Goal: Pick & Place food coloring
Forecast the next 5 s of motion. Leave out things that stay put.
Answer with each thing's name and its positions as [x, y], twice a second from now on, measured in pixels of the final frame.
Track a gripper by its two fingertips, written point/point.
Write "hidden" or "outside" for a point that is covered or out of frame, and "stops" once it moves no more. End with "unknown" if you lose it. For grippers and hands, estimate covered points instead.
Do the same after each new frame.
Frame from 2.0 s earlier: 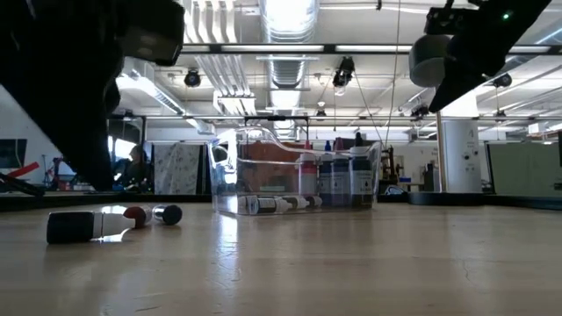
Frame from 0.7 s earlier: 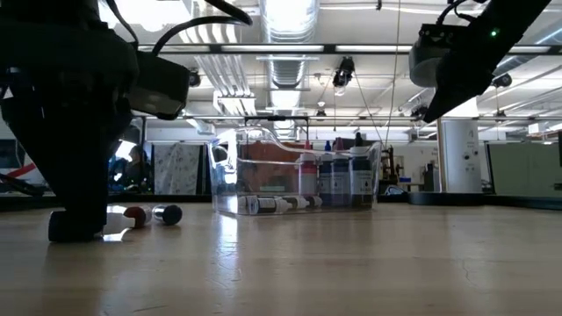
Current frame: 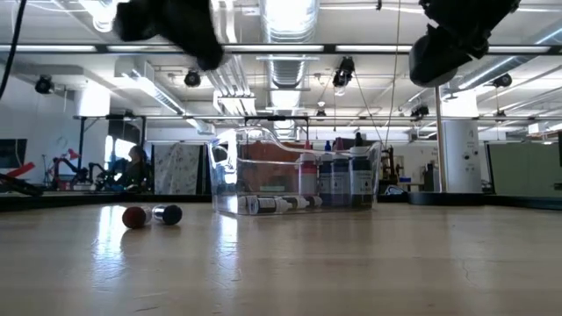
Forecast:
black food coloring bottle with white cap: [207, 55] [285, 171] [309, 201] stops
red food coloring bottle: [137, 216] [137, 216] [137, 216] [137, 216] [133, 216] [139, 212] [207, 195] [275, 177] [327, 199] [337, 203] [337, 203]
robot's left gripper: [216, 73]/[217, 73] [268, 101]/[277, 97] [187, 93]/[209, 80] [113, 187]/[150, 178] [115, 216]/[152, 211] [117, 225]/[139, 223] [153, 165]/[156, 165] [271, 67]/[282, 61] [235, 73]/[246, 61] [180, 169]/[158, 173] [182, 202]/[160, 207]
robot's right gripper: [412, 81]/[420, 83] [412, 77]/[421, 81] [415, 84]/[424, 87] [418, 92]/[426, 92] [417, 92]/[425, 92] [416, 93]/[425, 93] [417, 96]/[426, 94] [410, 92]/[420, 92] stops

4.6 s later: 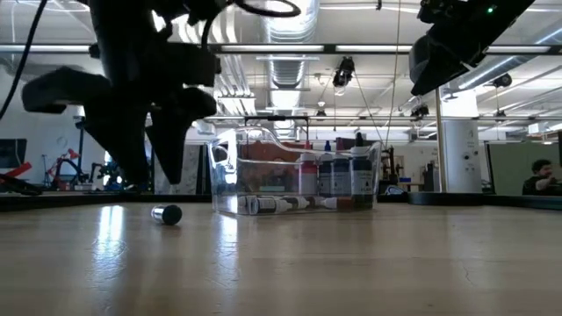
dark green food coloring bottle: [167, 214] [168, 214] [170, 213] [214, 150] [268, 71] [288, 191] [294, 202] stops
robot's left gripper: [175, 180]/[154, 185] [173, 209]/[150, 214] [173, 214]/[160, 216] [169, 200]/[167, 200] [276, 84]/[277, 84] [275, 64]/[284, 60] [293, 1]/outside outside outside outside [150, 5]/outside
robot's right gripper: [413, 95]/[419, 94] [409, 92]/[417, 92] [409, 93]/[417, 93] [409, 92]/[416, 92] [403, 77]/[409, 77] [401, 71]/[407, 73] [377, 20]/[380, 34] outside/[445, 10] outside outside/[463, 12] [438, 41]/[435, 67]

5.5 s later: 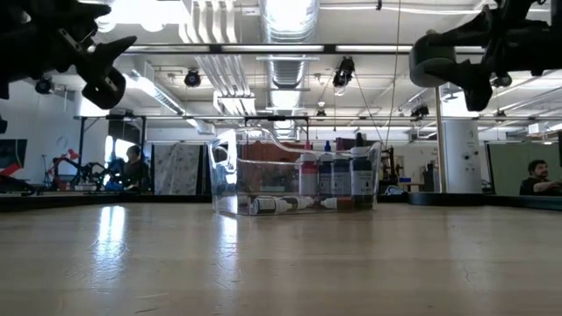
robot's left gripper: [132, 40]/[117, 19] [139, 104]/[132, 88] [138, 92]/[130, 76] [137, 75]/[128, 57] [137, 75]/[128, 57] [137, 75]/[128, 57] [136, 74]/[127, 56] stops
robot's right gripper: [425, 48]/[422, 72] [427, 63]/[422, 83] [430, 75]/[425, 94] [435, 78]/[430, 96] stops

